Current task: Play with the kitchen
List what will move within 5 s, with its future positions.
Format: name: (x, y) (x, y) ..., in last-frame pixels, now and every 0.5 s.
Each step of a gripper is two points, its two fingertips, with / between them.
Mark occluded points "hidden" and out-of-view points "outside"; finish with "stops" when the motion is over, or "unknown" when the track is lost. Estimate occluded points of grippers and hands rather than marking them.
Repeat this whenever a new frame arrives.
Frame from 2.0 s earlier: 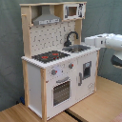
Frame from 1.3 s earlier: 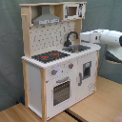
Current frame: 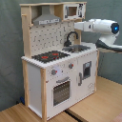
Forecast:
white toy microwave door: (73, 11) (73, 11) (73, 11) (73, 11) (73, 11) (73, 11) (73, 11) (74, 11) (75, 11) (76, 12) (77, 12)
gripper: (75, 24)/(82, 23) (73, 20)/(81, 19) (71, 19)/(79, 18) (70, 19)/(77, 18) (68, 17)/(75, 16) (65, 16)/(73, 15) (63, 15)/(70, 15) (68, 15)/(68, 15) (70, 15)/(70, 15) (72, 15)/(72, 15) (74, 15)/(74, 15)

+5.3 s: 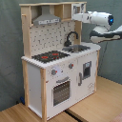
gripper: (75, 15)/(75, 15) (77, 15)/(77, 15) (74, 15)/(80, 14) (77, 9)/(83, 9) (80, 4)/(86, 4) outside/(88, 1) outside/(87, 0) outside/(84, 0) outside/(81, 0) outside/(79, 1) outside/(76, 1)

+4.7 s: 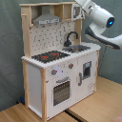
gripper: outside/(78, 1) outside/(75, 2) outside/(73, 2) outside/(71, 3) outside/(70, 5) outside/(69, 7) outside/(70, 9) outside/(72, 9) outside/(72, 10) (70, 2)/(71, 14) (69, 6)/(70, 18)

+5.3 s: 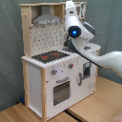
white toy microwave door: (78, 12) (78, 12) (78, 12) (78, 12) (78, 12) (78, 12) (79, 12) (80, 12) (80, 12) (81, 12) (82, 12)
gripper: (70, 6)/(70, 19) (69, 7)/(69, 19) (68, 9)/(68, 20) (67, 8)/(68, 19) (68, 13)/(68, 13) (70, 13)/(70, 13) (75, 11)/(75, 11) (76, 11)/(76, 11) (76, 12)/(76, 12) (77, 13)/(77, 13) (77, 14)/(77, 14)

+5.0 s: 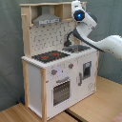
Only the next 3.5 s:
gripper: (77, 14)/(77, 14) (78, 14)/(78, 14) (80, 14)/(80, 14) (77, 12)/(78, 18) (72, 9)/(75, 20) (68, 14)/(72, 24) (63, 20)/(68, 29) (57, 25)/(64, 32)

